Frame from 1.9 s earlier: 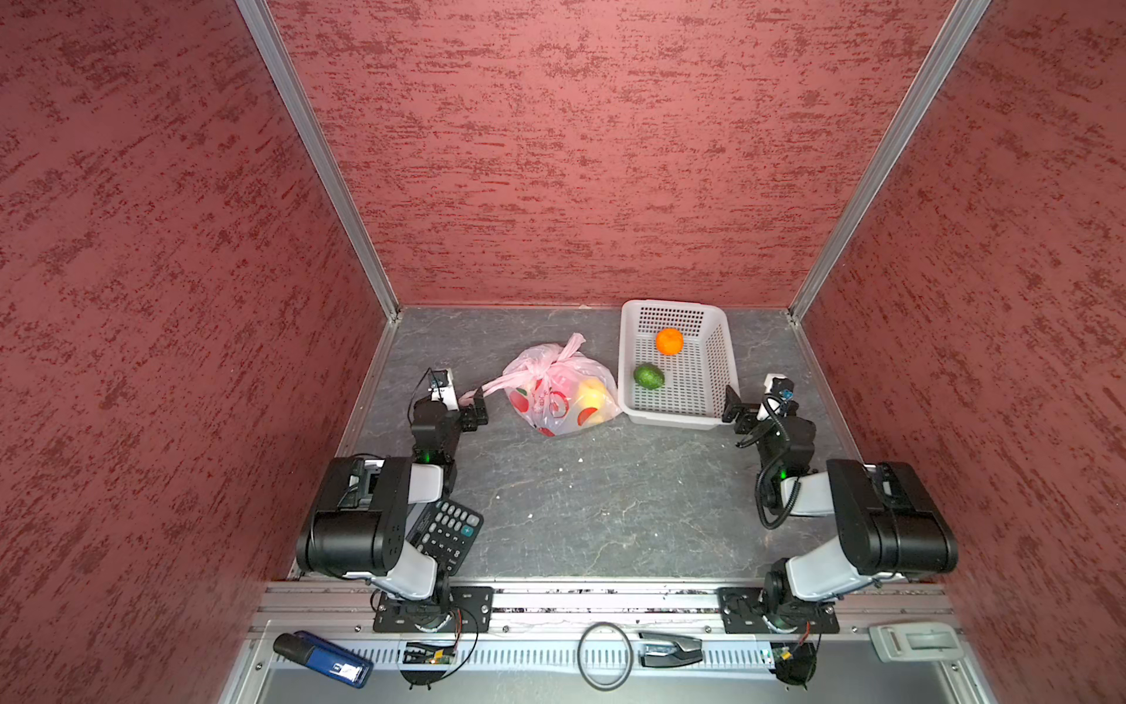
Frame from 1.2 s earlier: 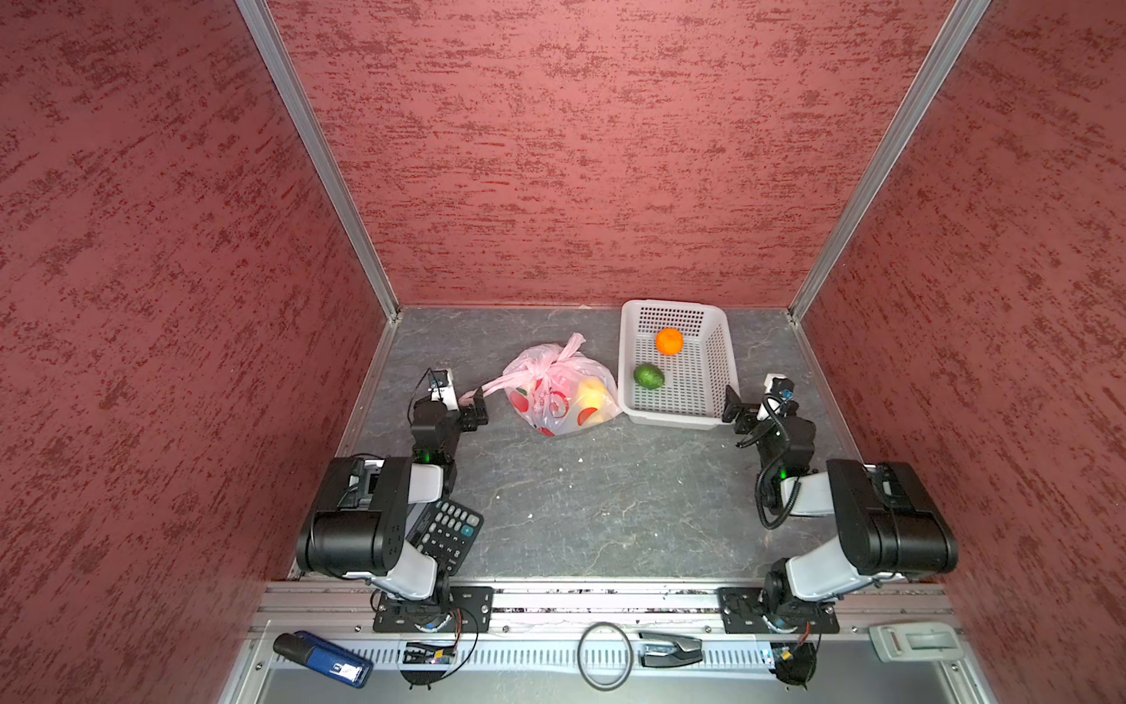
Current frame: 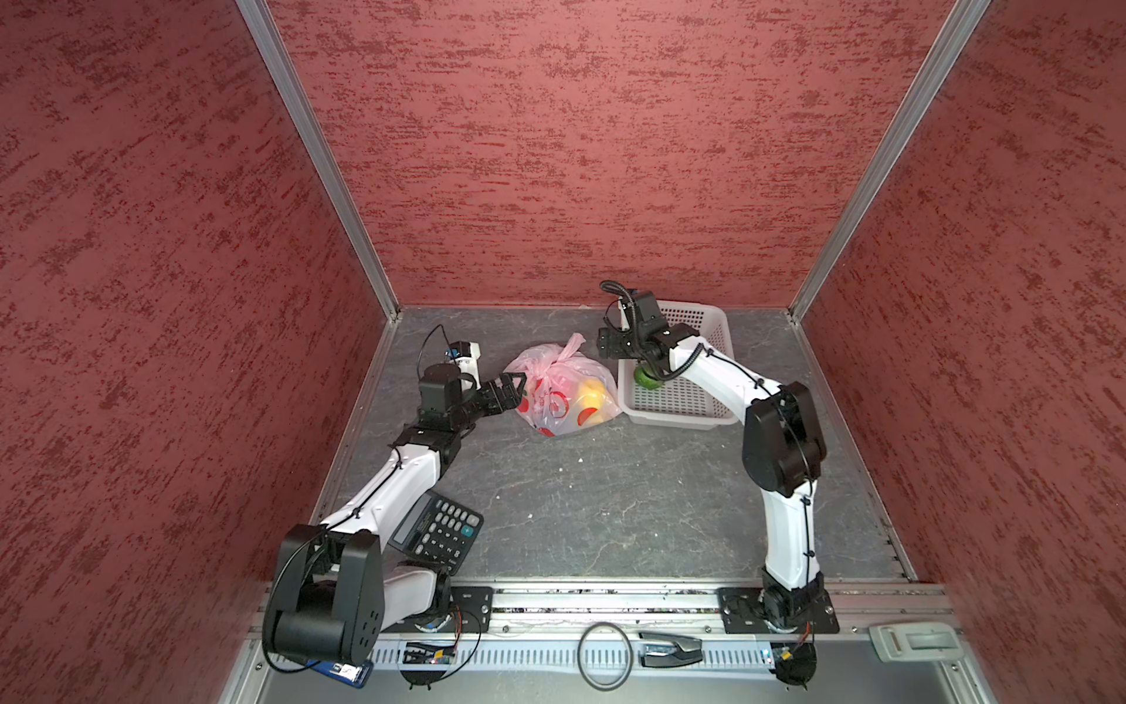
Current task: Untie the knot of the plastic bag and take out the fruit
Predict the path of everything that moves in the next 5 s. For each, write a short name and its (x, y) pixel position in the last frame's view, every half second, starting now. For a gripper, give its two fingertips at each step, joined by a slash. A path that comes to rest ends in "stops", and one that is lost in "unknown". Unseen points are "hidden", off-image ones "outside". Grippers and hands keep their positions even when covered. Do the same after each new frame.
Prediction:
pink plastic bag: (561, 391) (561, 391) (561, 391) (561, 391) (565, 391) (563, 392) (563, 397) (579, 427) (595, 435) (611, 442) (617, 445)
white plastic basket: (677, 363) (681, 363) (727, 361) (757, 354) stops
dark green avocado: (649, 375) (651, 375) (691, 380) (723, 373) (730, 366) stops
yellow fruit: (593, 394) (593, 394) (593, 394) (593, 394) (593, 394) (593, 395) (595, 403) (613, 436) (633, 443) (652, 450) (660, 452)
robot's left gripper: (491, 383)/(524, 376) (495, 390)/(528, 382) (497, 391)/(530, 383) (497, 392)/(530, 384) (489, 384)/(525, 375) (468, 395)/(505, 382) (462, 403)/(500, 389) (467, 402)/(505, 389) (530, 403)/(564, 403) (561, 411)/(583, 416) (573, 420)/(579, 422)
robot's right gripper: (603, 340)/(636, 339) (621, 357)/(633, 356) (666, 362)/(671, 361) (698, 356)/(703, 355) (680, 356)/(704, 351) (568, 359)/(593, 346) (562, 378)/(568, 373) (587, 423)/(587, 423) (627, 433)/(627, 433) (618, 422)/(631, 410) (619, 428)/(632, 415)

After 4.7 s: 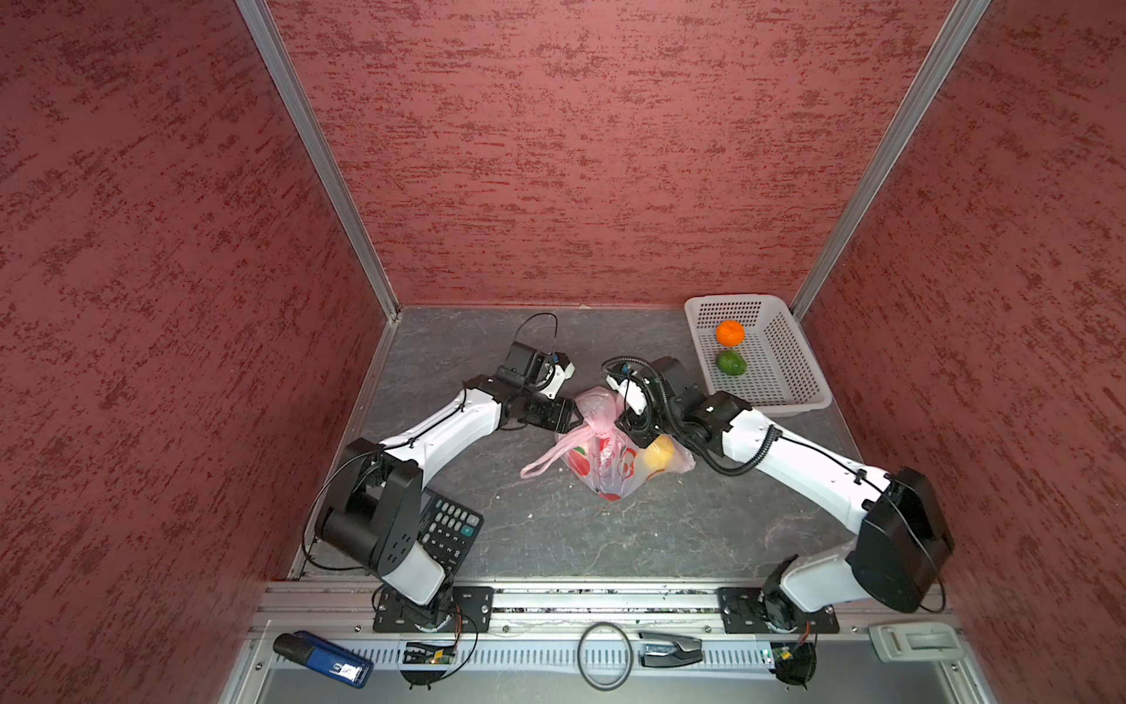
pink plastic bag: (617, 445) (617, 445) (612, 445) (595, 440) (591, 424) (589, 425) stops
yellow fruit: (660, 452) (660, 452) (651, 452) (637, 447) (658, 436) (656, 438) (654, 442) stops
robot's left gripper: (563, 415)/(582, 421) (578, 418)/(579, 418) (570, 419)/(570, 419) (543, 420)/(543, 420) (507, 421)/(507, 420) (506, 423)/(507, 423) (507, 421)/(508, 421) (506, 419)/(507, 418) (513, 416)/(514, 416) (513, 422)/(513, 422) (487, 415)/(528, 409)
robot's right gripper: (617, 423)/(630, 410) (621, 428)/(633, 416) (610, 430)/(615, 426) (604, 419)/(604, 419) (671, 404)/(671, 404) (663, 396)/(683, 392) (621, 406)/(652, 383) (624, 422)/(653, 395) (609, 434)/(641, 428) (629, 427)/(629, 427) (619, 406)/(619, 406)

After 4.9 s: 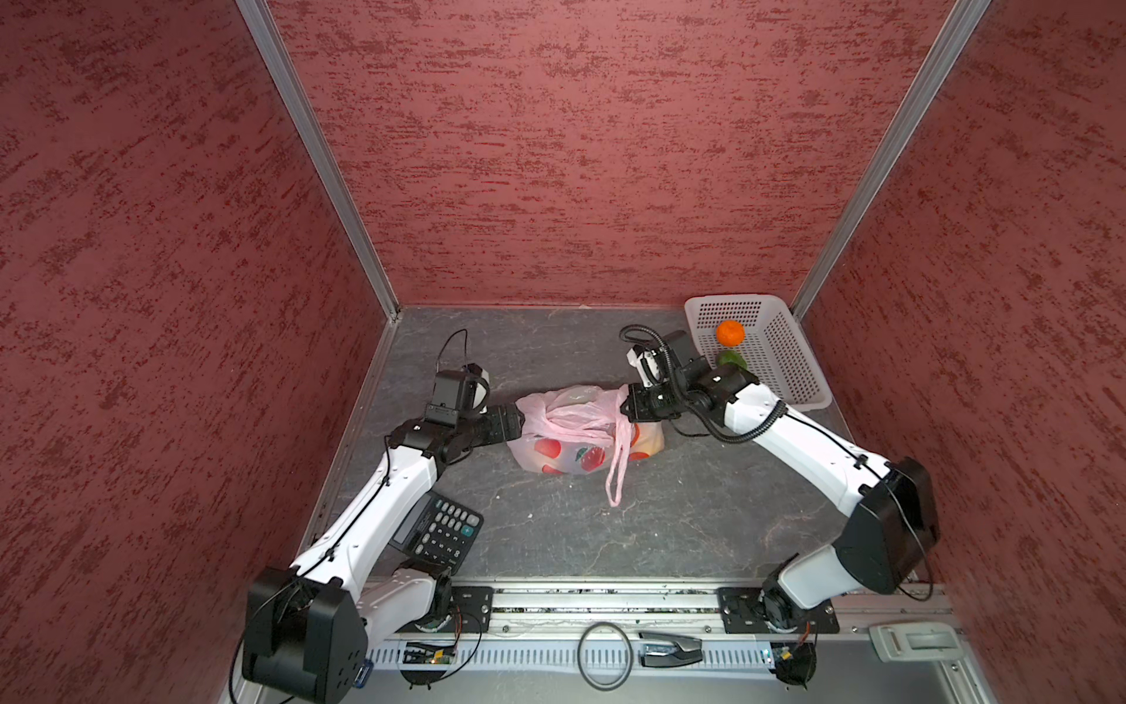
robot's left gripper: (487, 426)/(523, 419) (527, 407)/(569, 412) (497, 413)/(541, 421) (501, 406)/(522, 410) (519, 417)/(544, 420) (518, 438)/(527, 439) (531, 403)/(531, 404) (545, 389)/(545, 390) (549, 391)/(549, 391) (547, 391)/(549, 392) (526, 383)/(571, 393)
robot's right gripper: (622, 409)/(622, 409) (617, 404)/(617, 404) (638, 387)/(638, 387) (649, 396)/(649, 396) (651, 401)/(651, 401) (651, 400)/(651, 400) (647, 398)/(668, 394) (606, 391)/(636, 365) (596, 406)/(616, 381) (599, 388)/(599, 387) (595, 367)/(595, 367)

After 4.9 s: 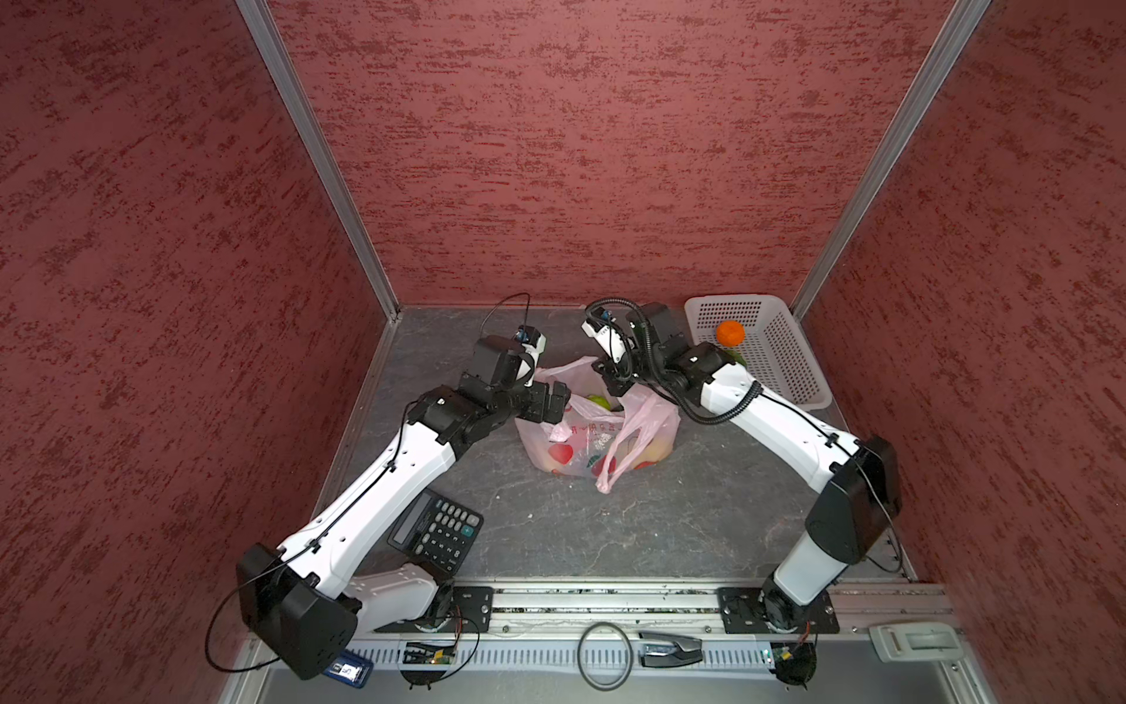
pink plastic bag: (598, 421) (597, 422) (600, 426) (600, 429) (599, 430) (598, 431) (598, 431) (597, 430) (588, 437) (581, 454) (594, 458)
yellow fruit: (655, 447) (645, 461) (642, 466) (642, 466) (642, 467) (642, 468) (641, 471) (642, 469) (639, 472) (631, 481) (642, 493)
light green fruit: (600, 407) (600, 411) (600, 420) (600, 424) (598, 426) (594, 429) (591, 429) (598, 428) (596, 436) (580, 451) (594, 455)
spotted green fruit: hidden (565, 398) (562, 404) (564, 409) (566, 412) (567, 413) (569, 407) (565, 409) (569, 423) (545, 444) (550, 448)
robot's left gripper: (525, 383)/(569, 394) (512, 369)/(559, 373) (469, 423)/(516, 423) (509, 407)/(553, 419) (511, 379)/(552, 393) (540, 382)/(576, 399) (544, 392)/(556, 397) (545, 390)/(545, 390) (545, 407)/(546, 407) (536, 429)/(537, 429) (529, 443)/(530, 443)
robot's right gripper: (594, 365)/(594, 365) (599, 364)/(599, 364) (614, 369)/(614, 369) (615, 367)/(615, 367) (615, 365)/(615, 365) (612, 365)/(612, 365) (609, 366)/(609, 366) (610, 365)/(612, 362) (600, 377)/(626, 354) (612, 407)/(623, 402) (648, 395)/(669, 386)

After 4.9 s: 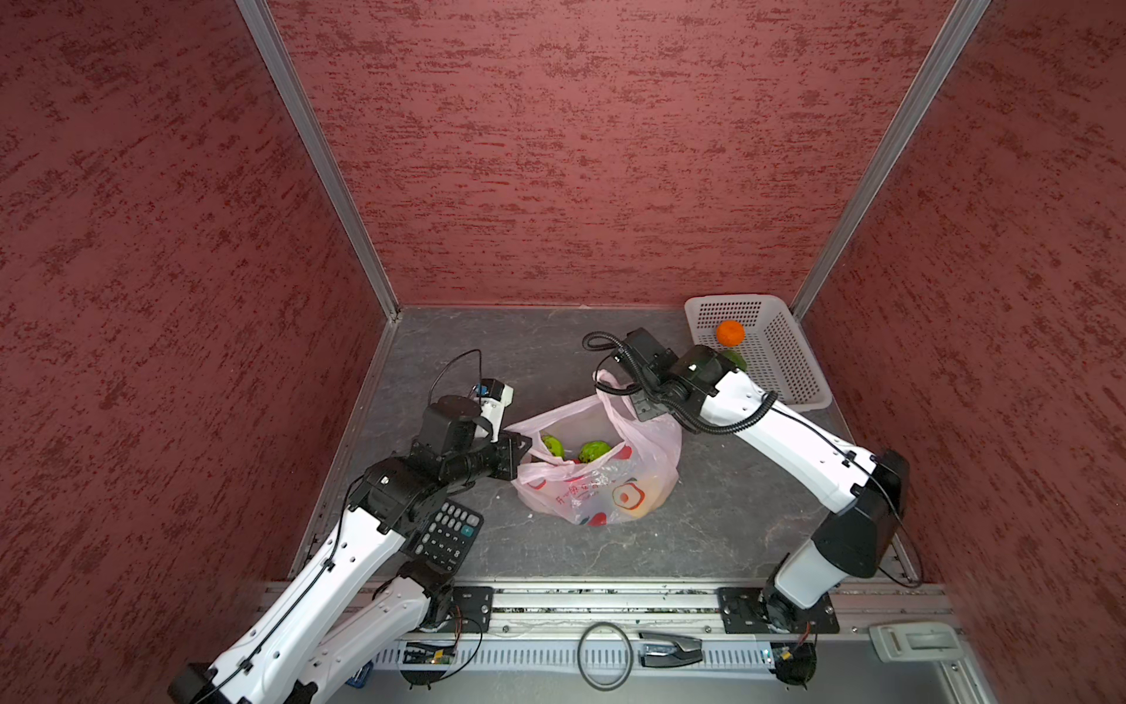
pink plastic bag: (595, 458) (589, 461) (583, 469) (578, 474) (578, 474) (576, 476) (574, 480) (574, 480) (572, 480) (573, 480) (578, 472)
yellow fruit: (642, 493) (640, 496) (633, 500) (628, 504) (625, 505) (622, 507) hidden (616, 510) (616, 510) (622, 505) (631, 496)
spotted green fruit: (551, 447) (549, 452) (538, 454) (533, 454) (533, 454) (533, 456) (534, 457) (536, 457) (537, 459) (541, 470) (542, 473)
robot's right gripper: (652, 394)/(662, 389) (610, 391)/(651, 374) (550, 413)/(582, 398) (602, 482)/(631, 469) (588, 463)/(621, 450) (561, 460)/(592, 448) (596, 518)/(621, 506) (577, 488)/(609, 475) (563, 482)/(587, 475) (573, 438)/(594, 436) (593, 408)/(619, 408)

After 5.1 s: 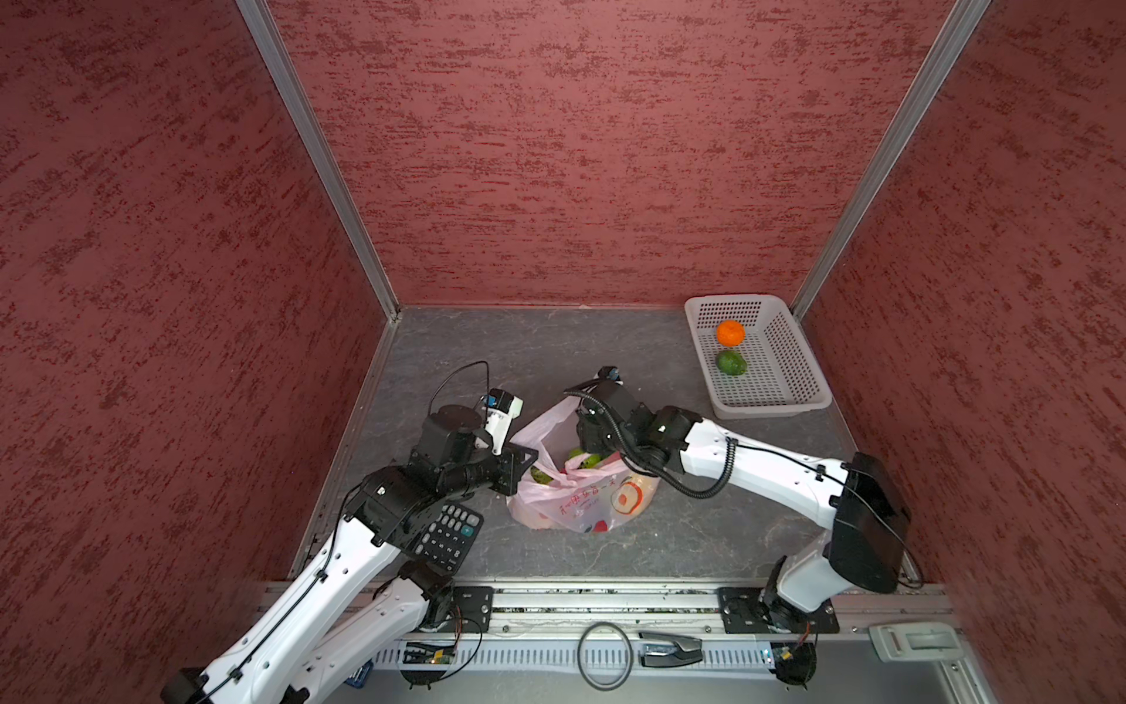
pink plastic bag: (579, 470) (579, 461) (579, 480) (583, 488) (605, 458) (619, 435) (619, 441) (615, 470) (614, 476) stops
light green fruit: (584, 461) hidden hidden (600, 463) (611, 445) (617, 435) hidden (612, 442) stops
spotted green fruit: (542, 473) (544, 472) (546, 468) (550, 462) (565, 448) (576, 437) (578, 438) (573, 448) (571, 456) (577, 463) (576, 466)
red strawberry: hidden hidden hidden (569, 501) (589, 472) (602, 455) (599, 456) (591, 459) (591, 465) (589, 468) hidden
pale peach-coloured fruit: hidden hidden hidden (545, 509) (561, 487) (571, 473) (571, 476) (566, 485) stops
robot's left gripper: (537, 455)/(538, 455) (537, 450)/(537, 450) (532, 454)/(533, 454) (531, 466)/(531, 466) (544, 467)/(544, 467) (558, 433)/(558, 433) (558, 424)/(559, 424) (548, 452)/(549, 452) (538, 465)/(539, 466) (544, 484)/(544, 485) (542, 480)/(543, 480)
robot's right gripper: (579, 427)/(605, 424) (555, 473)/(587, 459) (569, 541)/(601, 523) (565, 519)/(606, 507) (604, 433)/(646, 435) (622, 407)/(664, 409) (590, 463)/(631, 457) (579, 527)/(620, 517) (594, 492)/(639, 493) (592, 487)/(636, 491) (579, 477)/(620, 485)

